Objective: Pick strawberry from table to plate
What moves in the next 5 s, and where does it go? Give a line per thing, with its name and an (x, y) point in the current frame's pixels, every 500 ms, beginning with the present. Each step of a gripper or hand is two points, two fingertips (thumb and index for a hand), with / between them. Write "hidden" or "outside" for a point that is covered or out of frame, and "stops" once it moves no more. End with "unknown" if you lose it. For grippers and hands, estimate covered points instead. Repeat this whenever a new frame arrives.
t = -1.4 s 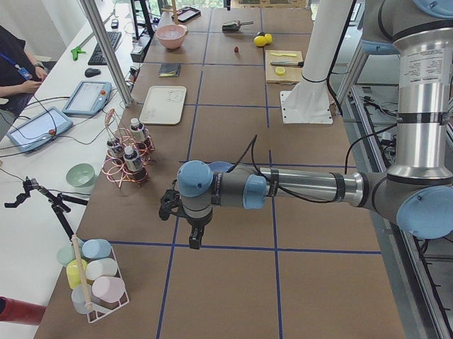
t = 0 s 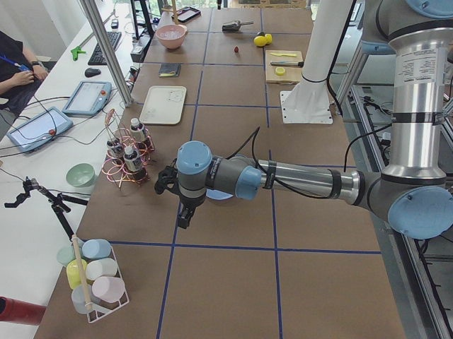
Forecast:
blue plate: (219, 181) (219, 181) (219, 181) (219, 180) (219, 179) (219, 178) (220, 155) (222, 126) (224, 101) (227, 102) (230, 102)
human hand on the left: (30, 72)/(34, 74) (24, 60)/(28, 66) (18, 48)/(23, 57) (18, 47)/(23, 55) (20, 50)/(25, 57) (23, 53)/(28, 58) stops
robot's left gripper: (181, 219)/(194, 198) (165, 202)/(183, 185) (183, 195)/(197, 178) (198, 201)/(206, 184) (207, 205)/(211, 193) (210, 197)/(211, 196) (213, 169)/(213, 168) (207, 127)/(207, 126) (222, 112)/(222, 112) (227, 116)/(227, 115) (226, 114)/(227, 113)

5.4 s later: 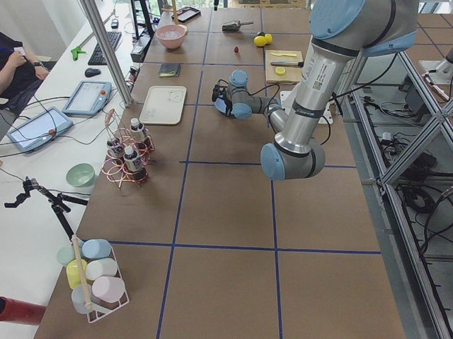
robot's left gripper: (226, 115)/(227, 113) (220, 118)/(223, 109) (188, 123)/(198, 112) (155, 174)/(170, 158) (174, 242)/(187, 219) (197, 250)/(208, 225) (195, 246)/(206, 221) stops
robot's right gripper: (216, 11)/(216, 6) (216, 11)/(215, 5) (215, 14)/(213, 10) (218, 15)/(215, 10) (220, 18)/(217, 13) (223, 26)/(220, 21) (228, 40)/(226, 34) (234, 49)/(232, 43) (236, 52)/(234, 46) stops

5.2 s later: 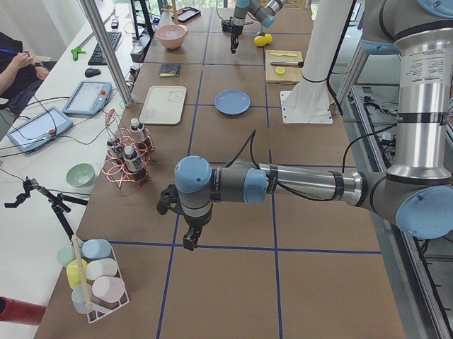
red strawberry: (234, 51) (229, 67) (224, 83) (225, 93) (229, 101) (231, 103) stops
human hand on the left: (30, 54)/(34, 59) (28, 54)/(32, 59) (26, 54)/(30, 59) (25, 54)/(29, 60) (23, 54)/(28, 60) (21, 52)/(26, 59) (20, 50)/(24, 57) (18, 49)/(22, 55) (18, 50)/(21, 56) (17, 52)/(21, 57) (19, 52)/(25, 58)
human hand on the right: (40, 76)/(45, 79) (39, 76)/(44, 79) (38, 76)/(44, 79) (33, 72)/(35, 76) (24, 67)/(22, 71) (24, 62)/(22, 66) (29, 55)/(29, 61) (33, 51)/(33, 57) outside outside outside
robot's right gripper: (232, 53)/(232, 51) (222, 63)/(222, 61) (220, 82)/(221, 79) (222, 101)/(223, 97) (226, 105)/(227, 101) (227, 104)/(228, 100) (228, 105)/(229, 101) (227, 105)/(228, 97) (211, 85)/(212, 76) (197, 45)/(195, 36) (209, 15)/(208, 6)

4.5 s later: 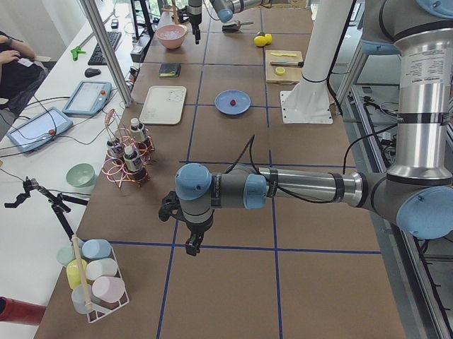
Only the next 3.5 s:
robot's right gripper: (197, 45)/(195, 37) (209, 15)/(208, 6) (220, 5)/outside stops

